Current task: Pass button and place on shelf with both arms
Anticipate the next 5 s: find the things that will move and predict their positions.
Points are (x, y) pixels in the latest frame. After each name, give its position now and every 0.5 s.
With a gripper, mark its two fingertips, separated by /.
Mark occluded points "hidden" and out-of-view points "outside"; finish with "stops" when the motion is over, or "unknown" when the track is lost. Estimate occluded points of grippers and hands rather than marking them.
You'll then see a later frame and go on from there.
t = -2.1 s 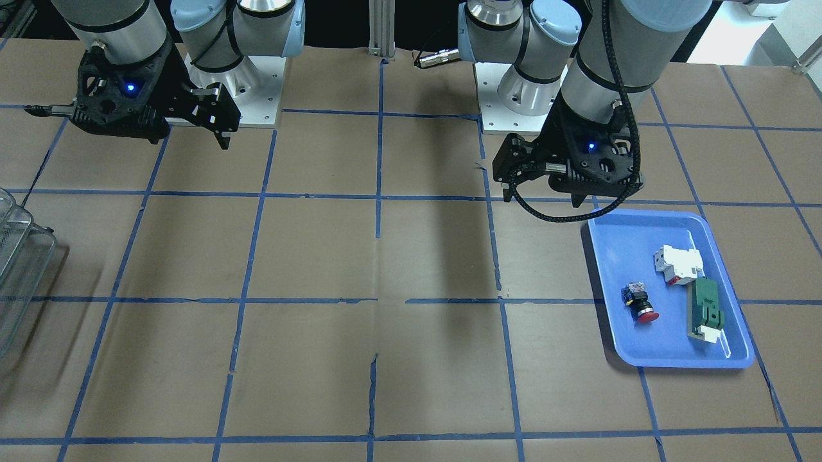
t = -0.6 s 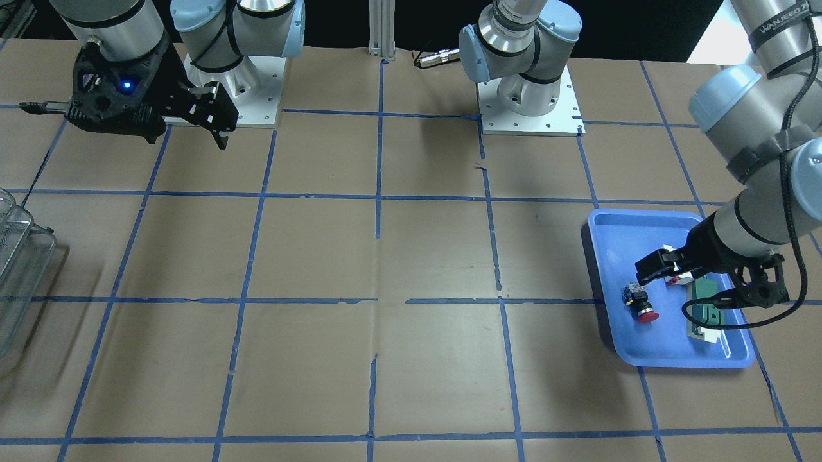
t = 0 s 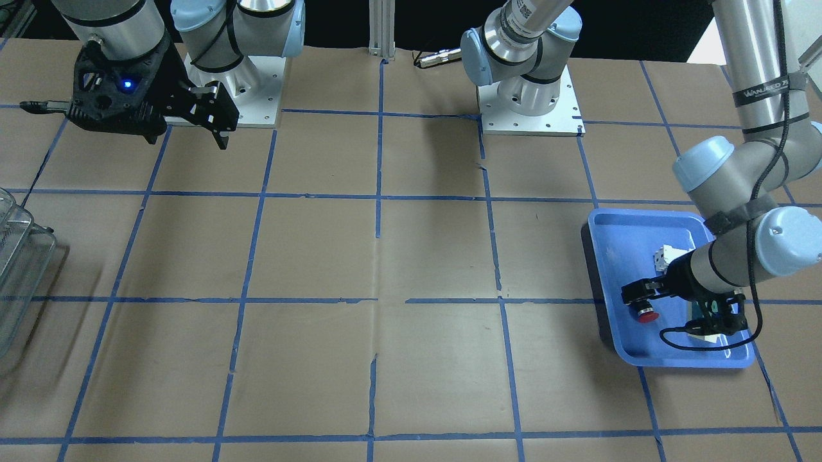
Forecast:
red-capped push button: (641, 303) (641, 303) (644, 305) (654, 313) (654, 331) (553, 301) (432, 263) (343, 225) (297, 202) (276, 192) (254, 182)
robot's left gripper: (668, 293)/(626, 299) (653, 297)/(615, 301) (646, 295)/(621, 298) (652, 302)/(634, 302) (670, 326)/(648, 316) (588, 323)/(571, 301) (458, 288)/(448, 262) (350, 242)/(351, 218) (306, 222)/(310, 199) (287, 218)/(290, 195) (270, 208)/(274, 185)
robot's right gripper: (222, 145)/(157, 140) (223, 146)/(157, 141) (222, 146)/(157, 141) (221, 147)/(155, 142) (213, 151)/(147, 144) (190, 167)/(138, 149) (235, 157)/(204, 132) (243, 158)/(234, 125) (216, 177)/(226, 136) (200, 212)/(225, 162) (214, 223)/(241, 170)

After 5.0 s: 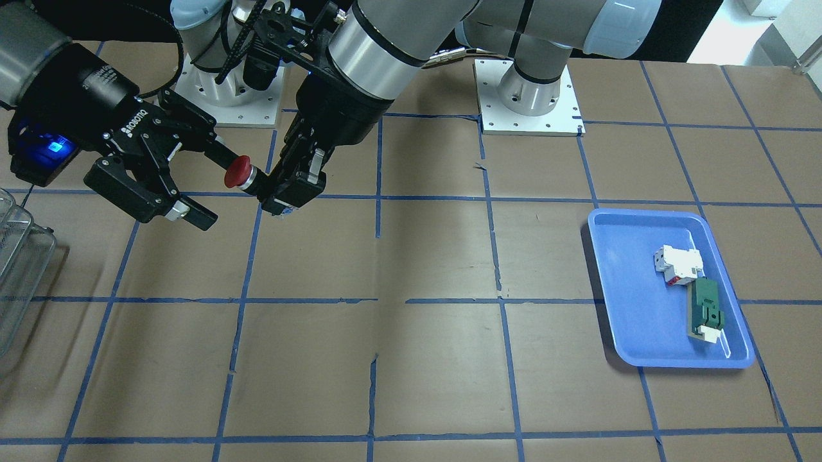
red-capped push button: (254, 182) (254, 182) (254, 182) (254, 182) (255, 182) (256, 181) (257, 181) (202, 198) (141, 217) hidden hidden
robot's left gripper: (270, 208)/(274, 185) (268, 207)/(272, 184) (268, 207)/(272, 184) (268, 207)/(272, 184) (269, 208)/(273, 185) (267, 211)/(272, 185) (278, 223)/(286, 172) (352, 260)/(343, 207) (494, 281)/(460, 226) (576, 257)/(524, 211) (612, 226)/(546, 202)
robot's right gripper: (214, 223)/(241, 170) (221, 220)/(246, 167) (231, 217)/(254, 162) (246, 213)/(265, 160) (258, 204)/(269, 172) (262, 194)/(270, 170) (262, 193)/(271, 170) (220, 213)/(227, 195) (164, 226)/(161, 214) (39, 224)/(26, 216) outside

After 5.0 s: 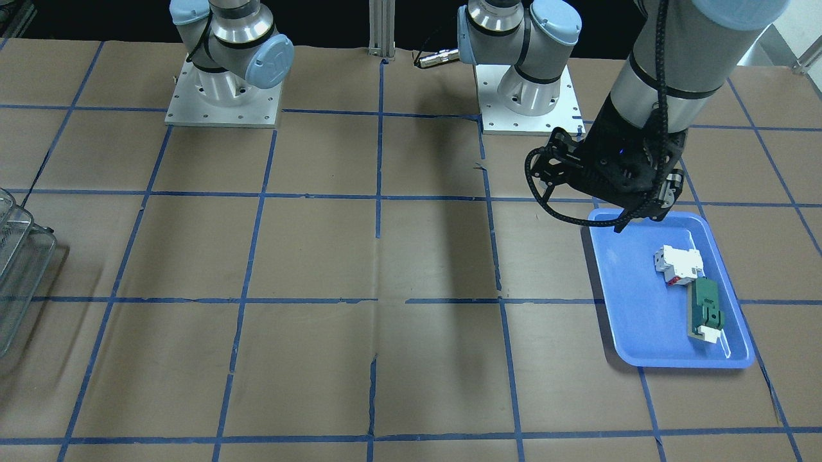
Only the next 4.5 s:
robot's left gripper: (612, 226)/(546, 202) (603, 213)/(538, 213) (593, 207)/(529, 209) (595, 206)/(531, 208) stops
robot's right gripper: outside outside outside outside outside outside (88, 162)/(26, 155) (227, 150)/(164, 145) (248, 140)/(186, 135) (230, 146)/(168, 139)

